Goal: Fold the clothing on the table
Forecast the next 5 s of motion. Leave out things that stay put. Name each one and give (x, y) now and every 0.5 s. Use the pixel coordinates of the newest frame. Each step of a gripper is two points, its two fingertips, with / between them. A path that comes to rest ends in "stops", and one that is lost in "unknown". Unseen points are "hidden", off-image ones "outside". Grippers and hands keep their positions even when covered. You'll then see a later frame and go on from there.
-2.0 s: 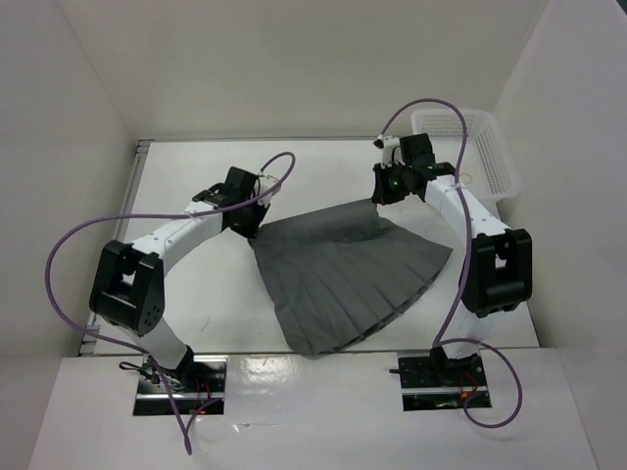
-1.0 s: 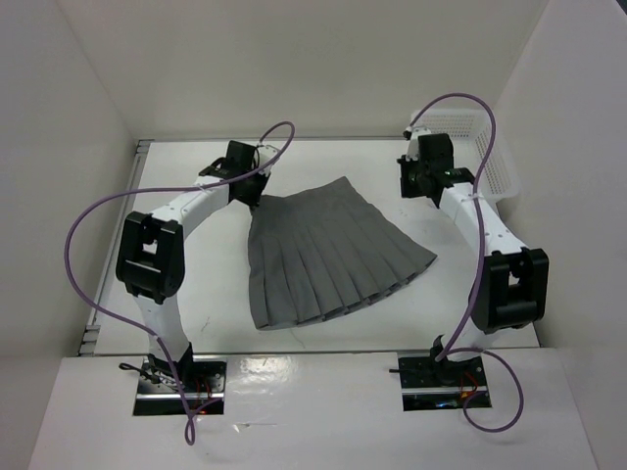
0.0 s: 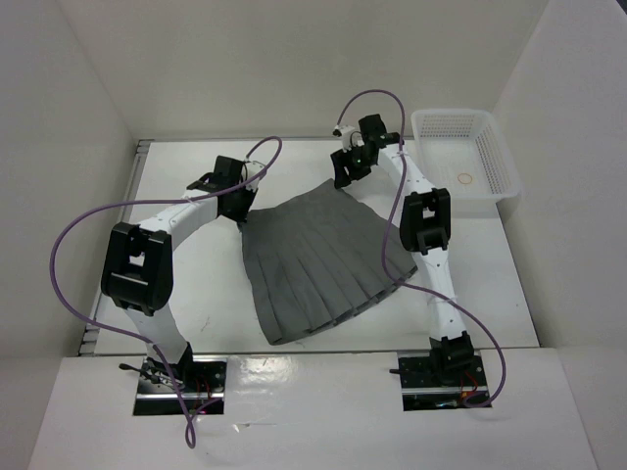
grey pleated skirt: (323, 260) (323, 262) (322, 262) (322, 262) (322, 262) (322, 262) (324, 260) (333, 255) (338, 259) (340, 264) (337, 269)
robot's left gripper: (244, 216)/(244, 216) (245, 217)/(245, 217) (245, 218)/(245, 218) (245, 218)/(245, 218) (245, 218)/(245, 218) (246, 219)/(246, 219) (246, 220)/(246, 220) (252, 209)/(252, 209) (256, 212)/(256, 212) (274, 211)/(274, 211) (275, 206)/(275, 206)
robot's right gripper: (335, 187)/(347, 181) (320, 186)/(331, 178) (320, 194)/(330, 187) (325, 192)/(336, 185) (330, 191)/(340, 185) (329, 191)/(336, 187) (329, 189)/(329, 189) (360, 175)/(360, 175) (367, 214)/(367, 214) (369, 217)/(369, 217) (344, 239)/(344, 239)

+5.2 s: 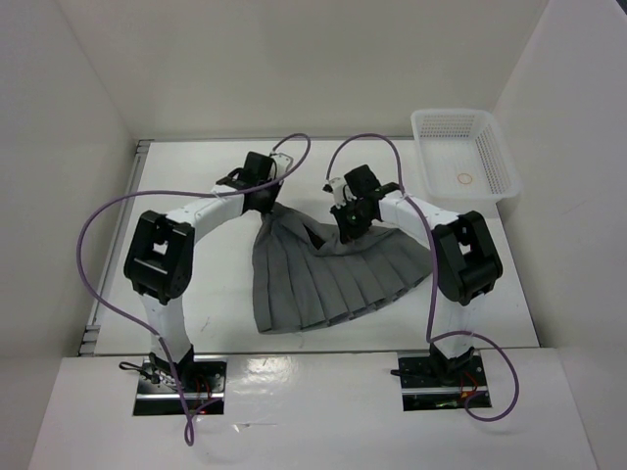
grey pleated skirt: (334, 271) (323, 258) (327, 265) (332, 278) (329, 277) (332, 265) (330, 250) (333, 255) (341, 282) (354, 302) (353, 302)
robot's left gripper: (268, 205)/(268, 205) (249, 201)/(249, 201) (265, 205)/(265, 205) (265, 210)/(265, 210) (267, 199)/(267, 199) (257, 204)/(257, 204) (258, 185)/(258, 185) (255, 201)/(255, 201) (272, 255)/(272, 255) (275, 296)/(280, 318) (249, 251)/(267, 274)
robot's right gripper: (343, 240)/(343, 240) (346, 207)/(346, 207) (371, 187)/(371, 187) (370, 214)/(370, 214) (377, 208)/(377, 208) (368, 182)/(368, 182) (372, 175)/(372, 175) (377, 181)/(377, 181) (387, 227)/(387, 227) (392, 258)/(407, 238) (376, 260)/(390, 235)

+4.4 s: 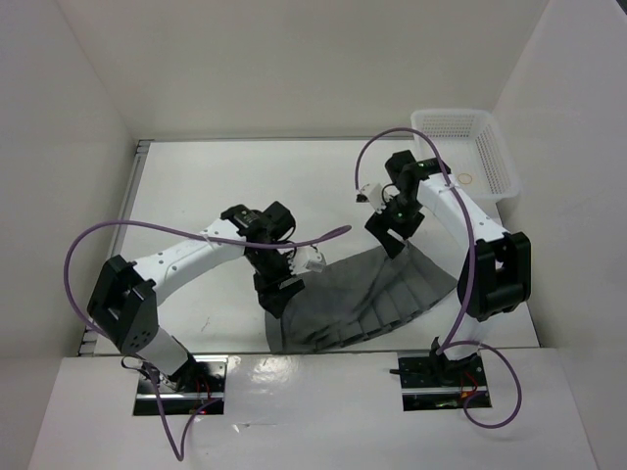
grey pleated skirt: (355, 302) (354, 302) (353, 303) (353, 304) (345, 291) (298, 230) (298, 222) (310, 244) (316, 247) stops
robot's left gripper: (276, 296)/(280, 316) (259, 263)/(273, 288) (191, 242)/(220, 246) (174, 241)/(204, 240) (168, 238)/(199, 237) (165, 239)/(197, 238) (169, 240)/(200, 239) (180, 239)/(208, 240) (213, 247)/(235, 248) (236, 245)/(252, 244) (248, 246)/(252, 246)
robot's right gripper: (392, 256)/(405, 238) (383, 255)/(399, 231) (361, 305)/(374, 281) (358, 313)/(377, 294) (343, 294)/(368, 277) (297, 235)/(323, 223) (305, 231)/(328, 215) (318, 249)/(335, 227) (322, 211)/(342, 187) (368, 217)/(394, 200) (375, 216)/(402, 199)

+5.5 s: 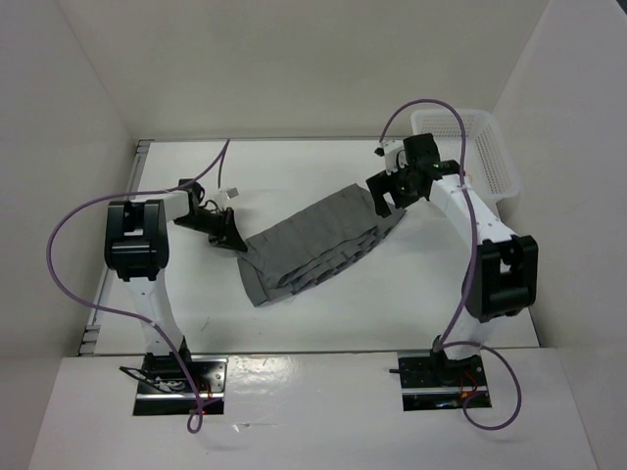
grey pleated skirt: (317, 246) (311, 247) (311, 247) (310, 248) (308, 248) (307, 249) (306, 248) (300, 240) (290, 252) (286, 257) (281, 261)
robot's right gripper: (378, 212)/(404, 197) (366, 208)/(386, 198) (375, 207)/(395, 199) (369, 211)/(385, 206) (362, 219)/(372, 219) (355, 222)/(365, 222) (360, 226)/(360, 226) (347, 199)/(347, 199) (309, 219)/(309, 218) (286, 236)/(286, 236) (275, 250)/(276, 250)

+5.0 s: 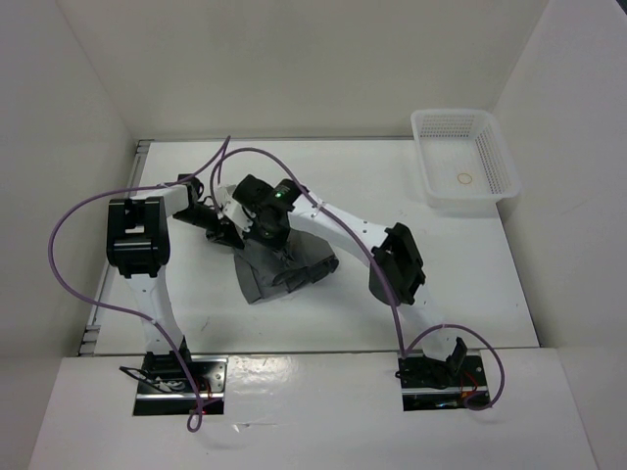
robot's left gripper: (243, 247)/(243, 247) (243, 247)/(243, 247) (243, 247)/(243, 247) (216, 239)/(224, 238) (191, 210)/(210, 214) (237, 223)/(246, 225) (252, 249)/(256, 243) (220, 184)/(234, 192) (156, 227)/(188, 228) (141, 241)/(174, 238) (139, 240)/(172, 237)
robot's right gripper: (276, 249)/(276, 249) (264, 257)/(264, 256) (246, 279)/(251, 259) (275, 263)/(281, 239) (373, 225)/(395, 203) (395, 241)/(420, 226) (398, 242)/(422, 229) (384, 229)/(402, 215) (303, 247)/(308, 233) (300, 267)/(301, 258) (313, 262)/(314, 263)

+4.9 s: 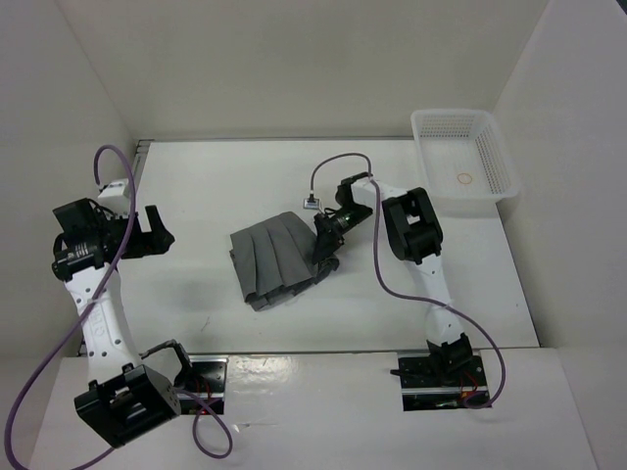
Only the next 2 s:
robot's left gripper: (139, 240)/(172, 237) (140, 241)/(173, 237) (135, 239)/(169, 236) (117, 248)/(151, 240) (110, 251)/(145, 241)
robot's right gripper: (313, 263)/(313, 263) (345, 224)/(348, 215) (424, 224)/(450, 218) (458, 223)/(490, 228) (454, 226)/(484, 230)

